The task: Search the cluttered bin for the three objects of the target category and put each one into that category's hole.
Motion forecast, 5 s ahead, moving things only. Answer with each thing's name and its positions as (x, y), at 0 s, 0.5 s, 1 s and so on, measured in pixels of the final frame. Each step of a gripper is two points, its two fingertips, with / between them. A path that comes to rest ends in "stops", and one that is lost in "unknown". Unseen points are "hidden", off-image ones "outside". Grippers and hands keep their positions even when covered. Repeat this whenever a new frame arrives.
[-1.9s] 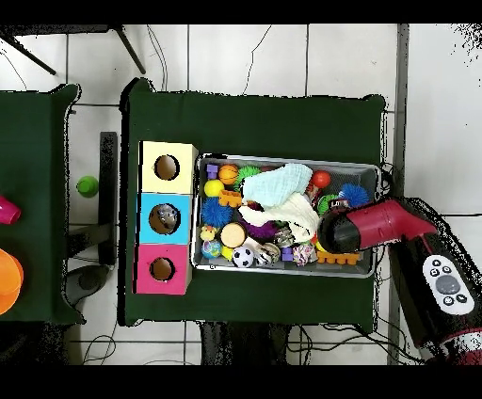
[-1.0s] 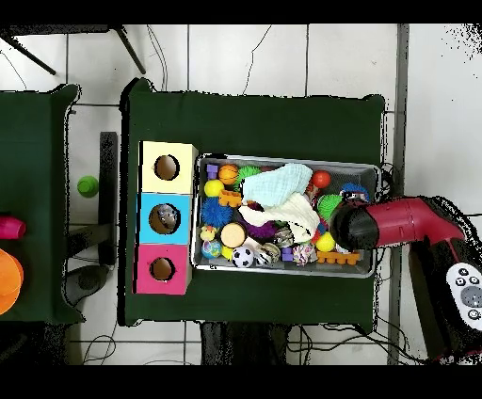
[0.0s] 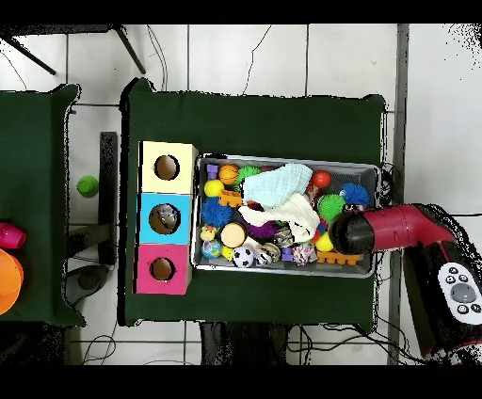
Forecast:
crumpled patterned paper ball: hidden hidden hidden hidden hidden (352, 224) (347, 225) (336, 224) (320, 221) (304, 218) (284, 216)
blue spiky ball: (354, 197) (354, 197) (354, 197) (354, 197) (354, 197) (354, 198) (354, 199) (353, 199) (349, 201) (343, 199) (314, 200)
green spiky ball: (331, 208) (331, 208) (331, 208) (332, 208) (333, 209) (334, 210) (333, 209) (332, 206) (329, 204) (328, 202) (340, 196)
cream cloth: (286, 216) (286, 216) (286, 216) (286, 216) (286, 216) (286, 216) (286, 216) (285, 216) (281, 213) (279, 213) (272, 215)
orange plastic bowl: (2, 282) (2, 282) (2, 282) (2, 282) (2, 283) (0, 289) (0, 300) (3, 323) (72, 324) (158, 350) (160, 340)
gripper: (355, 226)/(354, 212) (355, 226)/(354, 212) (357, 224)/(357, 211) (359, 218)/(359, 215) (359, 219)/(359, 215) (363, 224)/(364, 220) (358, 225)/(359, 222) (344, 225)/(345, 221) (330, 220)/(331, 217) (314, 216)/(315, 213) (297, 212)/(298, 209)

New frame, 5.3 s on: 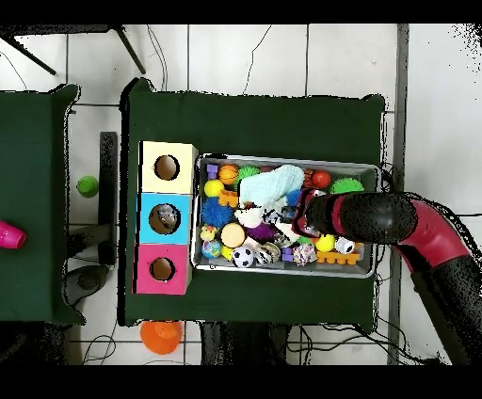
crumpled patterned paper ball: (273, 215) (258, 214) (249, 216) (246, 224) (247, 229) (249, 233) (251, 230) (253, 221) (255, 209) (255, 193) (253, 208)
blue spiky ball: (297, 200) (283, 201) (271, 204) (263, 209) (264, 213) (257, 211) (265, 210) (270, 207) (272, 199) (276, 182) (257, 189)
cream cloth: (267, 216) (263, 218) (260, 220) stops
gripper: (285, 214)/(286, 210) (270, 215)/(271, 211) (260, 214)/(260, 210) (261, 224)/(261, 220) (263, 228)/(264, 224) (264, 229)/(264, 225) (269, 226)/(270, 222) (273, 225)/(273, 221) (271, 201)/(272, 197) (275, 194)/(276, 189) (273, 203)/(274, 198)

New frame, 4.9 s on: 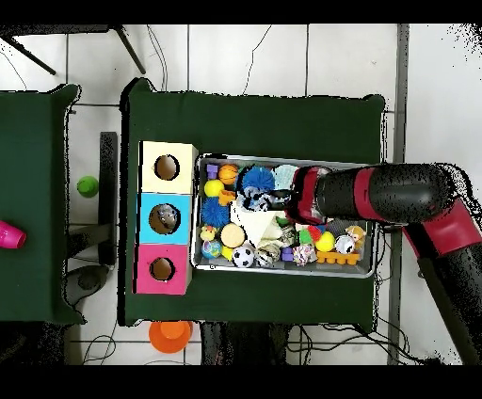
crumpled patterned paper ball: (253, 199) (255, 241) (254, 229) (253, 201) (252, 226) (255, 246) (255, 212) (256, 203) (255, 226) (248, 215) (244, 201)
blue spiky ball: (258, 181) (253, 220) (257, 210) (270, 186) (264, 207) (249, 223) (256, 190) (268, 184) (264, 213) (254, 203) (260, 196)
gripper: (273, 199)/(274, 195) (273, 234)/(273, 229) (269, 231)/(269, 226) (271, 186)/(273, 181) (269, 232)/(269, 227) (271, 251)/(270, 246) (266, 199)/(266, 194) (271, 196)/(271, 191) (273, 235)/(272, 230) (261, 201)/(261, 196) (262, 196)/(263, 192)

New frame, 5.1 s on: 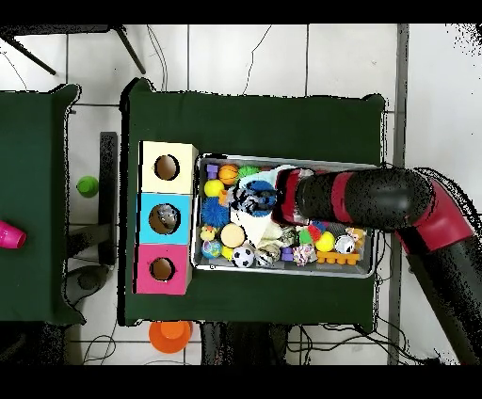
crumpled patterned paper ball: (243, 199) (235, 203) (227, 201) (219, 201) (210, 194) (204, 186) (198, 191) (185, 196) (172, 213) (165, 215) (163, 216)
blue spiky ball: (261, 194) (251, 191) (243, 194) (229, 189) (223, 179) (221, 175) (217, 186) (206, 191) (206, 197) (205, 202) (206, 204)
gripper: (259, 200)/(260, 195) (251, 205)/(252, 200) (242, 201)/(243, 197) (233, 203)/(234, 199) (224, 193)/(225, 188) (217, 187)/(218, 183) (208, 192)/(209, 188) (193, 198)/(194, 194) (183, 213)/(184, 209) (174, 214)/(175, 210) (173, 217)/(174, 214)

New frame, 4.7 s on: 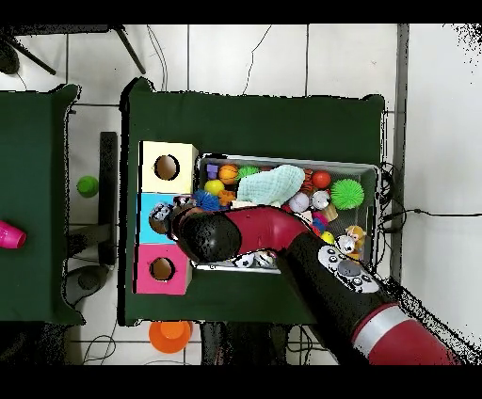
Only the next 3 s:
gripper: (172, 213)/(173, 209) (175, 220)/(176, 216) (175, 220)/(175, 216) (170, 224)/(173, 210) (170, 224)/(173, 210) (171, 226)/(175, 212) (189, 226)/(195, 212)

